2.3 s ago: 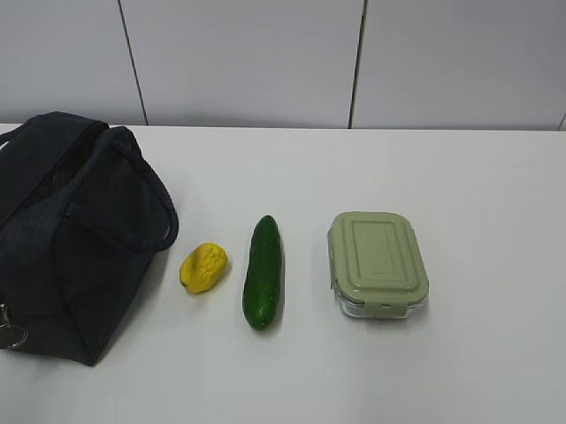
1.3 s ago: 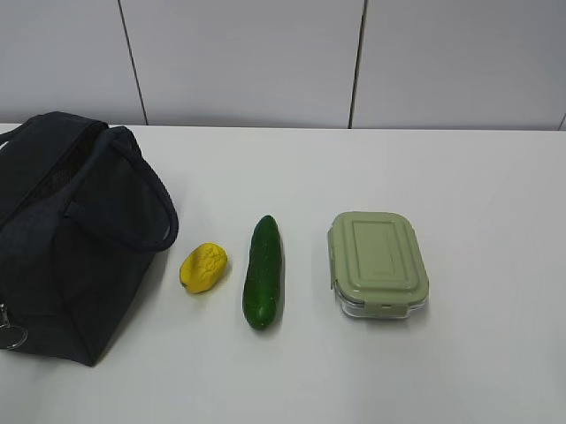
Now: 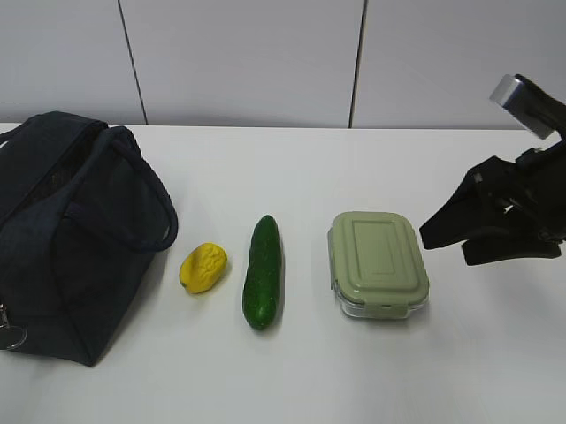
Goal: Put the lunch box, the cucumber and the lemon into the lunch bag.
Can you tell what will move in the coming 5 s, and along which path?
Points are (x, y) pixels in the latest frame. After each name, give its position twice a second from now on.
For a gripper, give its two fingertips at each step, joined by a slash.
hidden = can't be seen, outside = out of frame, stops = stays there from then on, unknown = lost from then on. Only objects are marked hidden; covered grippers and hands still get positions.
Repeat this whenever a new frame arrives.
robot's right gripper: (427, 237)/(461, 253) (436, 227)/(456, 247) (438, 219)/(460, 237) (432, 217)/(459, 238) (415, 227)/(437, 249) (405, 237)/(426, 259) (398, 242)/(419, 264) (385, 245)/(405, 266) (385, 250)/(405, 271) stops

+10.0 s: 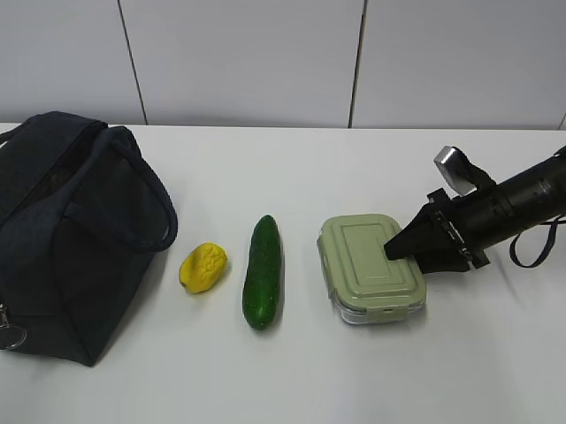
green-lidded lunch box: (372, 269) (375, 267) (376, 266) (376, 265) (376, 264) (376, 263) (375, 261) (377, 256) (378, 252) (381, 228) (384, 205)
robot's right gripper: (390, 256)/(403, 270) (392, 253)/(405, 267) (392, 250)/(406, 264) (392, 249)/(406, 263) (392, 249)/(406, 263) (392, 249)/(405, 262) (392, 246)/(406, 260) (393, 244)/(406, 257) (394, 237)/(408, 251) (397, 214)/(411, 228) (402, 187)/(416, 202)

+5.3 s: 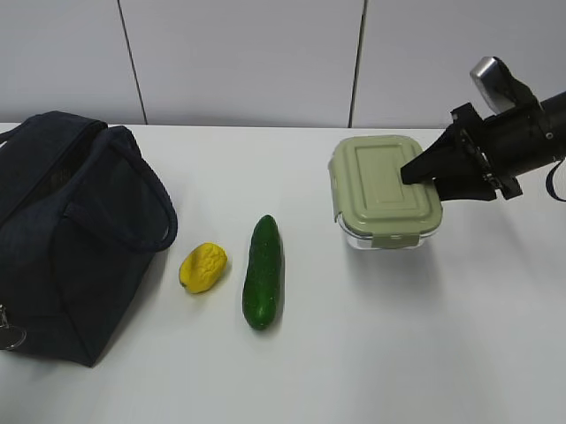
green-lidded lunch box: (386, 192) (385, 179) (385, 178) (384, 175) (382, 161) (379, 148) (363, 131) (328, 108) (265, 100) (222, 93) (227, 105)
dark blue lunch bag: (73, 237) (73, 237) (73, 237) (75, 236) (88, 234) (100, 232) (118, 228) (142, 221) (150, 225) (154, 227) (157, 220)
yellow lemon: (203, 268) (203, 268) (203, 268) (203, 268) (203, 268) (203, 268) (213, 268) (236, 269) (245, 269) stops
green cucumber: (263, 272) (263, 272) (263, 272) (263, 272) (263, 272) (263, 272) (270, 274) (289, 278) (306, 287) (310, 289) (313, 291)
robot's left gripper: outside outside outside outside/(16, 145) outside/(27, 186) (73, 182)/(74, 182) (108, 174)/(109, 174) (130, 163)/(131, 163) (134, 172)/(135, 172) (138, 170)/(139, 170) (150, 160)/(150, 159)
robot's right gripper: (404, 176)/(418, 192) (405, 163)/(418, 180) (404, 161)/(417, 179) (404, 161)/(417, 179) (403, 151)/(416, 170) (402, 137)/(414, 158) (384, 127)/(396, 149) (367, 102)/(378, 126) (280, 78)/(292, 109) (255, 70)/(269, 101) (260, 78)/(277, 104)

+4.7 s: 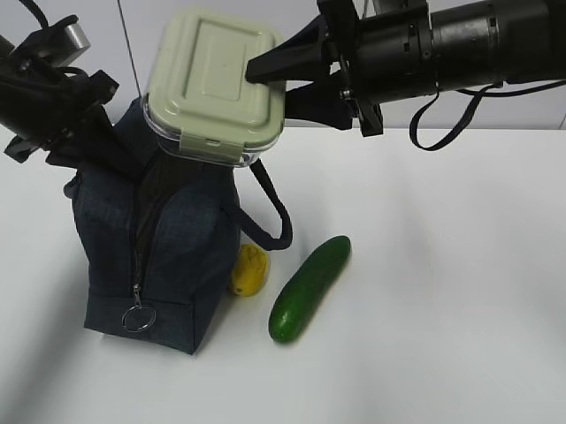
green-lidded lunch box: (215, 89) (232, 121) (246, 163) (227, 171) (210, 169) (191, 170) (183, 178) (184, 186) (185, 186) (178, 190) (170, 196)
dark blue lunch bag: (157, 225) (156, 217) (152, 210) (152, 208) (171, 199) (171, 195) (170, 198) (171, 201) (171, 201) (167, 201) (162, 202)
robot's left gripper: (141, 169)/(141, 168) (156, 153)/(156, 153) (159, 148)/(159, 148) (167, 142)/(167, 141) (176, 126)/(177, 126) (187, 127)/(187, 126) (195, 138)/(195, 138) (197, 135)/(197, 135) stops
robot's right gripper: (251, 71)/(266, 101) (259, 99)/(277, 122) (268, 146)/(288, 164) (246, 156)/(266, 175) (230, 143)/(250, 162) (206, 161)/(227, 178) (195, 184)/(216, 200) (195, 182)/(216, 198) (197, 182)/(219, 198) (195, 183)/(217, 200) (179, 197)/(202, 213)

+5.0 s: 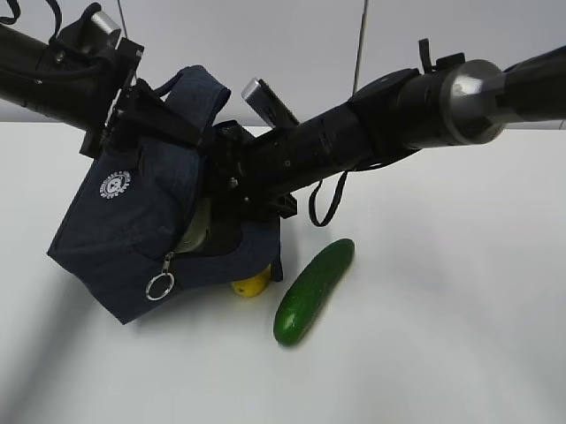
green-lidded lunch box: (170, 195) (168, 202) (172, 211) (186, 225) (189, 226) (192, 227) (190, 228) (182, 233) (169, 236) hidden hidden
dark blue lunch bag: (162, 202) (160, 203) (162, 206) (171, 210) (171, 211) (172, 211) (172, 211) (166, 214) (157, 218) (146, 219) (141, 218)
robot's left gripper: (198, 134)/(198, 133) (197, 134)/(198, 134) (197, 134)/(198, 134) (196, 139)/(197, 139) (194, 138)/(194, 138) (191, 137)/(191, 137) (178, 135)/(179, 135) (167, 156)/(167, 156) (132, 186)/(133, 186) (104, 187)/(104, 187) (94, 188)/(94, 188)
robot's right gripper: (181, 194)/(203, 210) (179, 207)/(201, 223) (177, 207)/(200, 224) (168, 203)/(194, 223) (166, 193)/(191, 215) (180, 187)/(201, 210) (189, 175)/(213, 195) (236, 171)/(266, 182) (306, 183)/(342, 185) (314, 186)/(353, 187) (312, 224)/(350, 227)

